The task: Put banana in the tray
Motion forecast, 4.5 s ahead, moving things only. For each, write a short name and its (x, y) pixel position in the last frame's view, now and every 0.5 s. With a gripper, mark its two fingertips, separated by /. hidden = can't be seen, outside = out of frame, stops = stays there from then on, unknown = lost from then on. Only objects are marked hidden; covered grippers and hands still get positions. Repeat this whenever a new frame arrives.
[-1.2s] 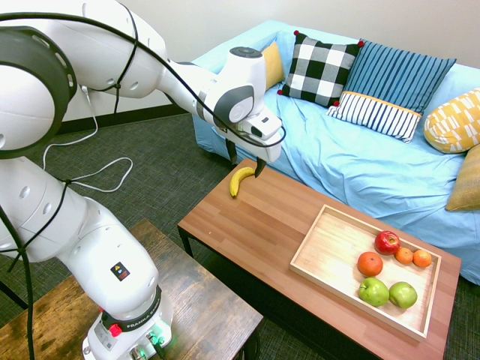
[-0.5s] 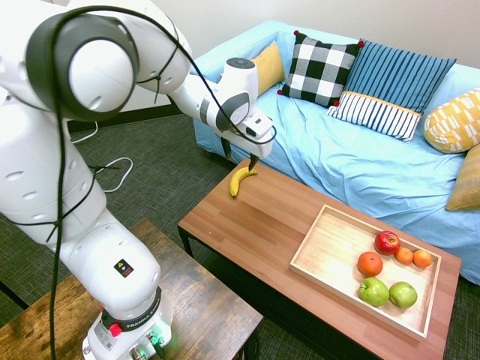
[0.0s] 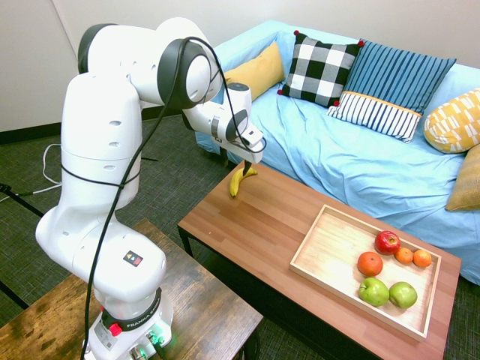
yellow banana: (240, 180) (240, 180) (240, 180) (247, 178) (264, 173) (280, 168) (304, 203) (320, 234) (323, 243) (324, 243)
gripper: (245, 173)/(228, 164) (245, 181)/(229, 173) (247, 185)/(231, 176) (245, 184)/(234, 178) (242, 180)/(237, 177) (277, 166)/(271, 163) (317, 204)/(312, 199) (328, 237)/(323, 232) (328, 242)/(324, 237) (331, 243)/(325, 235)

